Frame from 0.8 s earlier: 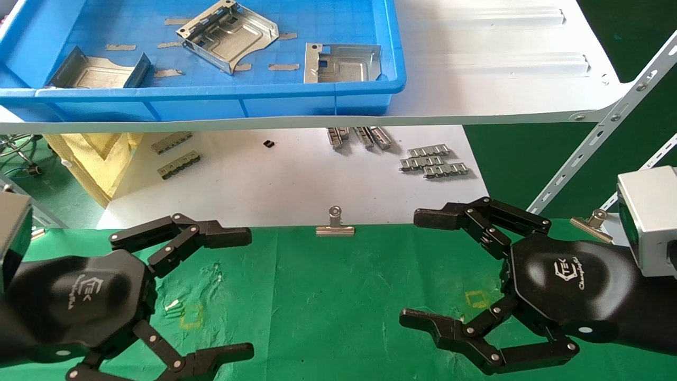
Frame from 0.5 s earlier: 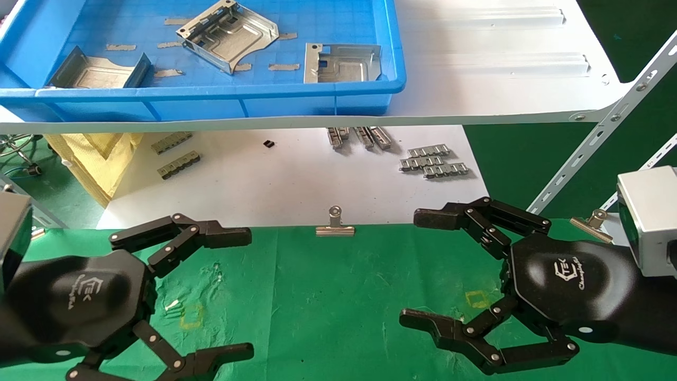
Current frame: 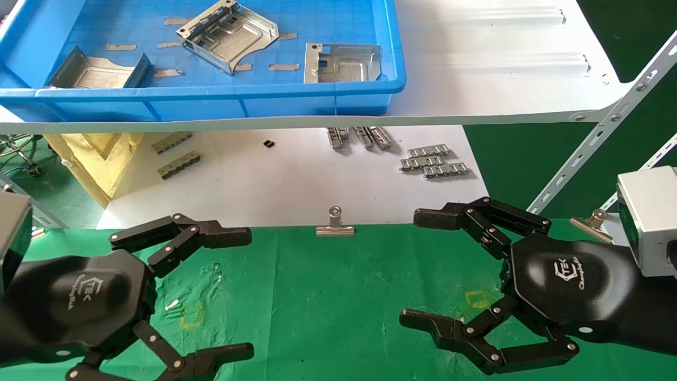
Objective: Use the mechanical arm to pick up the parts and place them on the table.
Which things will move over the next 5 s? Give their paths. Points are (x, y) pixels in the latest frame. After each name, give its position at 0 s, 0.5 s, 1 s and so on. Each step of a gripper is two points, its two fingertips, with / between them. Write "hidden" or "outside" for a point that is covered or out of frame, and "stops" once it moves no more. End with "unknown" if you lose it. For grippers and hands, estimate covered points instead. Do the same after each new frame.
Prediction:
stamped silver metal bracket: (227, 36) (227, 36) (227, 36) (227, 36) (227, 36) (227, 36) (227, 36) (227, 36) (238, 44) (230, 18) (245, 27)
robot's left gripper: (250, 336)/(248, 242) (250, 336)/(248, 242) (250, 336)/(248, 242) (252, 322)/(249, 227) (266, 105)/(240, 47) (258, 2)/outside (240, 16)/outside (235, 21)/(206, 2) (231, 25)/(218, 15) outside outside
robot's right gripper: (408, 316)/(414, 216) (405, 312)/(411, 218) (396, 295)/(402, 228) (391, 271)/(393, 246) (390, 261)/(391, 255) (390, 261)/(391, 256) (390, 261)/(391, 256) (390, 261)/(391, 256) (390, 264)/(391, 253) (393, 282)/(397, 237) (401, 305)/(407, 222)

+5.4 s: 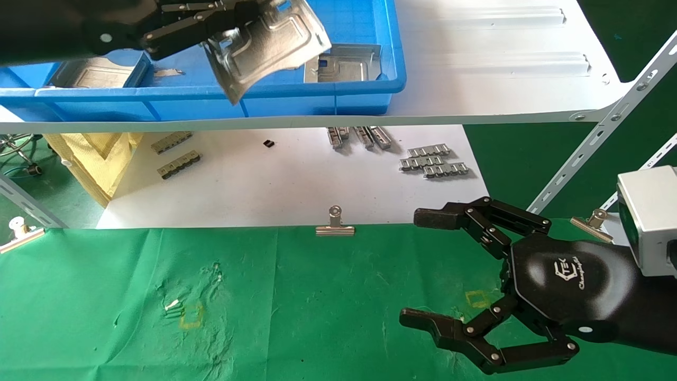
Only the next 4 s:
stamped silver metal bracket: (263, 42) (246, 165) (216, 327) (206, 318) (200, 311) (201, 308) stops
robot's left gripper: outside (236, 122)/(234, 111) (223, 276)/(224, 268) (208, 286)/(209, 279) (205, 270)/(205, 258) (214, 269)/(209, 242) (217, 275)/(207, 232) (228, 272)/(216, 220) (238, 273)/(226, 214)

